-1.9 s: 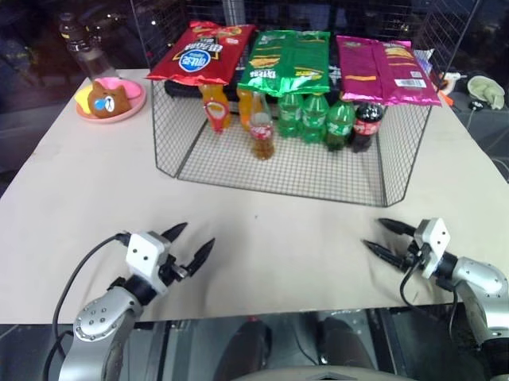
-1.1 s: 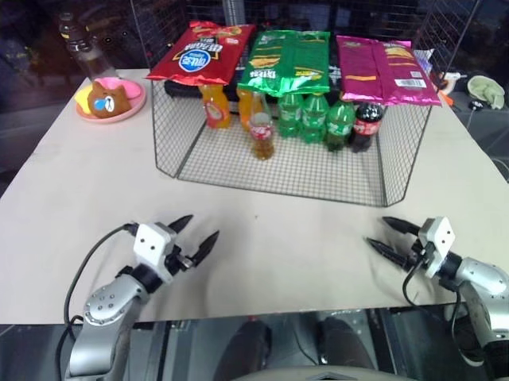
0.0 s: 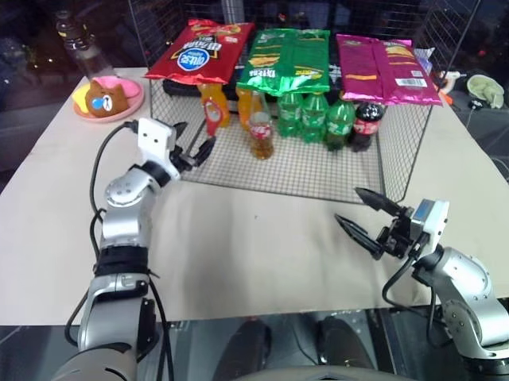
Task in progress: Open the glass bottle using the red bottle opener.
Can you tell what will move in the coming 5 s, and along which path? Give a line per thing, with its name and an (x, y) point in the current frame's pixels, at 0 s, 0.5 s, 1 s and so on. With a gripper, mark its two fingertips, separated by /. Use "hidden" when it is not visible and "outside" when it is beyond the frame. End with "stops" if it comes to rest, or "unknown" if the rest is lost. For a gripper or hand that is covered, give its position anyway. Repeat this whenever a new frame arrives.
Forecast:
red bottle opener: (212, 116) (212, 115) (210, 111) (214, 113) (248, 135) (280, 161) (290, 172) (289, 174) (289, 178) stops
left gripper: (187, 122)/(216, 137) (200, 116)/(229, 128) (210, 112)/(226, 116) (223, 114)/(229, 116) (263, 139)/(266, 141) (297, 166)/(300, 168) (307, 177)/(311, 179) stops
right gripper: (355, 187)/(334, 214) (353, 190)/(333, 216) (353, 192)/(332, 219) (351, 194)/(330, 221) (338, 181)/(317, 203) (302, 190)/(283, 208) (285, 197)/(269, 211) (277, 202)/(267, 211) (281, 199)/(272, 209) (280, 198)/(272, 207) (276, 200)/(272, 205)

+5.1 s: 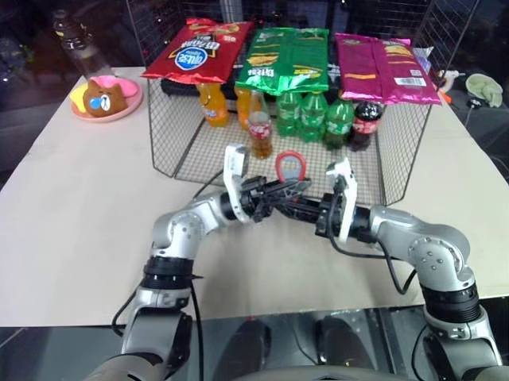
red bottle opener: (290, 178) (313, 179) (365, 182) (364, 180) (360, 182) (357, 184) (355, 182) (355, 179) stops
glass bottle with red label: (259, 128) (261, 127) (261, 127) (263, 126) (262, 126) (261, 125) (262, 137) (259, 156) (256, 187) (258, 194) (258, 196)
metal bottle cap: hidden hidden hidden hidden hidden hidden hidden (249, 117) (247, 151) (251, 163) (254, 163)
left gripper: (307, 179)/(311, 183) (293, 167)/(296, 179) (249, 128)/(274, 152) (245, 119)/(273, 137) (249, 117)/(276, 129) (253, 114)/(277, 121) (253, 126)/(279, 137) (251, 145)/(278, 160) (247, 175)/(276, 192) (248, 175)/(281, 199) (247, 164)/(280, 191)
right gripper: (275, 201)/(272, 204) (299, 201)/(296, 203) (346, 201)/(343, 203) (348, 197)/(344, 200) (348, 195)/(344, 199) (348, 194)/(344, 198) (346, 192)/(342, 196) (347, 189)/(342, 194) stops

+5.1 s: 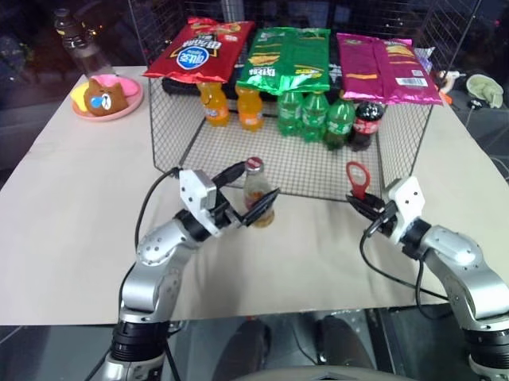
red bottle opener: (359, 182) (359, 179) (358, 180) (332, 164) (292, 161) (274, 161) (270, 162) (270, 160) (273, 154) (275, 153) (278, 155)
left gripper: (247, 162)/(280, 189) (249, 156)/(281, 186) (253, 163)/(271, 178) (251, 165)/(267, 177) (251, 164)/(267, 176) (252, 164)/(268, 176) (251, 165)/(267, 176) (252, 165)/(267, 177) (255, 165)/(270, 176) (254, 165)/(271, 177) (251, 168)/(272, 182)
right gripper: (351, 191)/(346, 196) (350, 189)/(345, 193) (349, 189)/(345, 193) (329, 171)/(324, 175) (297, 158)/(293, 164) (281, 156)/(278, 163) (277, 157)/(274, 164) (277, 152)/(275, 159) (282, 137)/(281, 145) (285, 132)/(284, 141) (287, 135)/(286, 144)

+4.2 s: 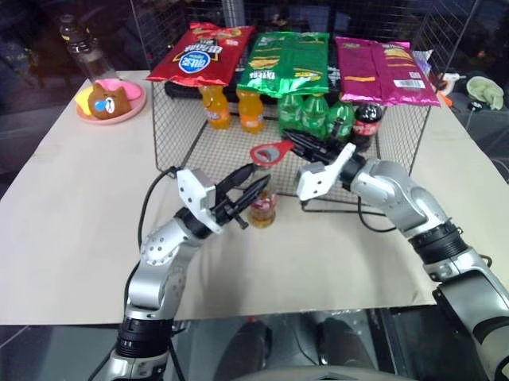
red bottle opener: (273, 152) (276, 154) (279, 156) (280, 158) (272, 152) (279, 160) (285, 149) (284, 156) (277, 144) (281, 126) (284, 123)
metal bottle cap: (264, 159) (259, 160) (254, 162) (249, 164) (249, 164) (250, 163) (251, 162) (251, 162) (231, 165) (188, 180) (178, 184)
left gripper: (256, 164)/(270, 175) (253, 166)/(271, 179) (249, 169)/(272, 184) (246, 171)/(272, 187) (246, 171)/(272, 187) (246, 171)/(272, 187) (247, 170)/(273, 186) (247, 170)/(274, 186) stops
right gripper: (283, 130)/(282, 139) (285, 133)/(285, 142) (288, 136)/(287, 145) (289, 138)/(288, 146) (283, 130)/(282, 138) (289, 140)/(287, 149) (296, 130)/(294, 138) (294, 138)/(292, 146) (289, 126)/(288, 135) (293, 107)/(292, 117) (296, 105)/(295, 114)

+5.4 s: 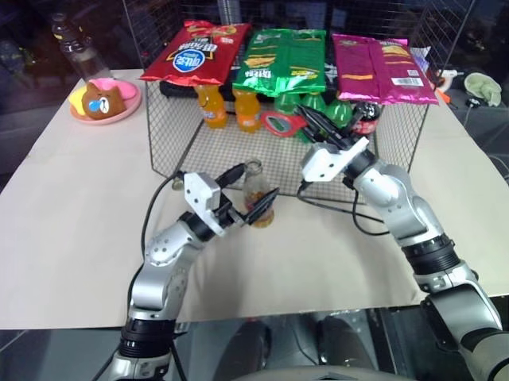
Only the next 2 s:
red bottle opener: (285, 124) (302, 158) (319, 192) (331, 216) (333, 225)
left gripper: (245, 164)/(279, 188) (237, 172)/(269, 199) (229, 181)/(259, 210) (217, 198)/(246, 224) (200, 224)/(231, 245)
right gripper: (297, 106)/(296, 115) (308, 152)/(306, 160) (319, 198)/(316, 205) (340, 228)/(331, 240) (379, 230)/(360, 257)

